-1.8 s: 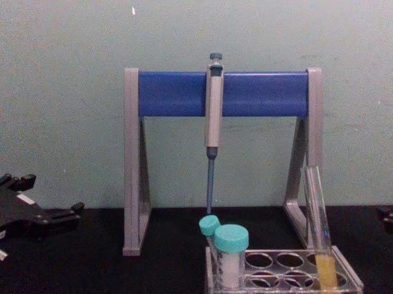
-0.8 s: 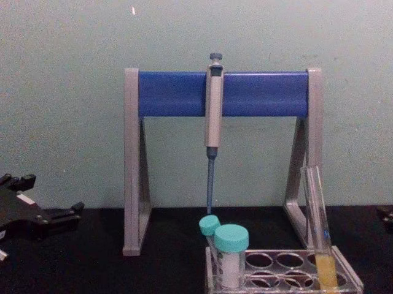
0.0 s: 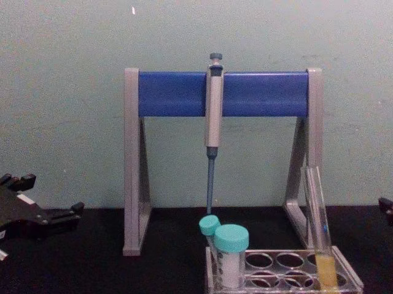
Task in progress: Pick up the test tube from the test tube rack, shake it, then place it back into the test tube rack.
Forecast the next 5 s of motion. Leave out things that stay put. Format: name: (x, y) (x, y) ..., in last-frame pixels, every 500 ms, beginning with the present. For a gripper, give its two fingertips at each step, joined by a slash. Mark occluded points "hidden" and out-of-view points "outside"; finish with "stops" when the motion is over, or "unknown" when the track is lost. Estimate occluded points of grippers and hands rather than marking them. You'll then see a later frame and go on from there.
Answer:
robot's right gripper: (383, 202)/outside (385, 170)/outside (346, 173)/(382, 140) (316, 201)/(347, 174) (306, 213)/(336, 189) (302, 220)/(331, 198) (301, 223)/(330, 200) (300, 226)/(329, 200) (300, 226)/(328, 200) (301, 224)/(326, 201) (308, 217)/(320, 207)

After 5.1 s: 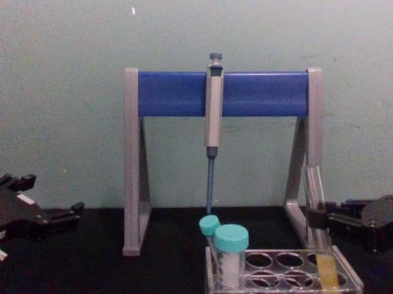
glass test tube with yellow liquid: (322, 239) (322, 239) (322, 238) (325, 224) (334, 181) (331, 163) (324, 149) (318, 135) (359, 146) (332, 132) (337, 136)
robot's right gripper: (312, 215)/(319, 209) (312, 215)/(319, 209) (312, 215)/(319, 209) (314, 200)/(321, 194) (330, 148)/(337, 143) (343, 113)/(350, 109) (311, 95)/(318, 91) (312, 94)/(318, 91) (361, 118)/(366, 113) (327, 103)/(333, 98) (302, 87)/(308, 83)

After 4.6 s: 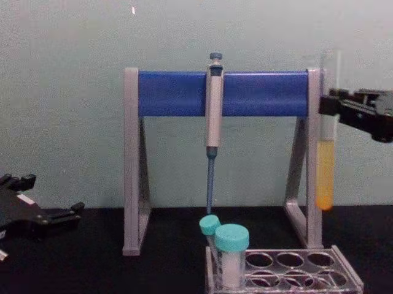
glass test tube with yellow liquid: (327, 130) (338, 137) (349, 144) (349, 146) (310, 133) (318, 146) (358, 144) (325, 129) (315, 132) (342, 149) (338, 175)
robot's right gripper: (320, 101)/(327, 95) (304, 87)/(309, 84) (344, 122)/(349, 116) (344, 118)/(351, 112) (304, 97)/(310, 94) (318, 115)/(322, 111) (352, 113)/(358, 107) (315, 96)/(322, 91) (314, 97)/(319, 94) (340, 113)/(345, 109) (335, 140)/(340, 135)

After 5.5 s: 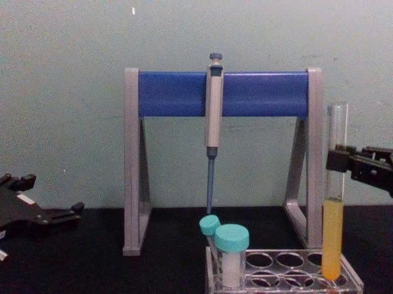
glass test tube with yellow liquid: (335, 192) (335, 205) (333, 218) (330, 228) (329, 235) (328, 238) (327, 239) (327, 239) (320, 239) stops
robot's right gripper: (330, 156)/(335, 152) (329, 172)/(335, 168) (327, 188)/(332, 183) (324, 200)/(329, 195) (321, 211)/(327, 206) (321, 214)/(326, 209) (319, 215)/(325, 210) (320, 215)/(325, 210) (312, 220)/(328, 204) (309, 225)/(333, 201) (335, 155)/(364, 137)

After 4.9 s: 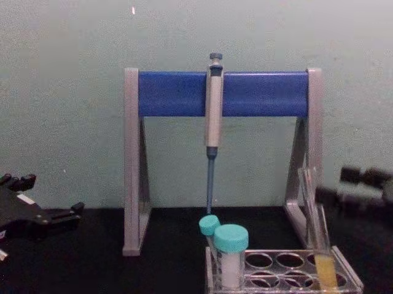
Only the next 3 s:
robot's right gripper: (320, 188)/(346, 166) outside outside stops

